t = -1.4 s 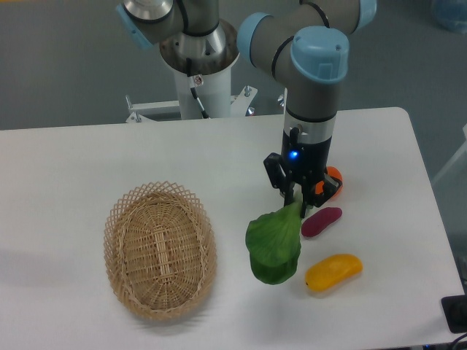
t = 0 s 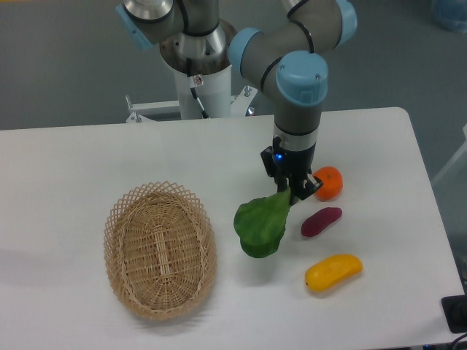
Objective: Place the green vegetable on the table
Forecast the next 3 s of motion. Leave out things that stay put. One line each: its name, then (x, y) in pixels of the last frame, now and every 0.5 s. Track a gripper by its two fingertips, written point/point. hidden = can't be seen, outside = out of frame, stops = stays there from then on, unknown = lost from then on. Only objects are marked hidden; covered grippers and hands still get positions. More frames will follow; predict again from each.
gripper: (295, 201)/(281, 191) (298, 198)/(288, 188) (295, 201)/(285, 190) (306, 206)/(281, 180) (322, 199)/(293, 171) (346, 172)/(312, 144) (364, 148)/(332, 118)

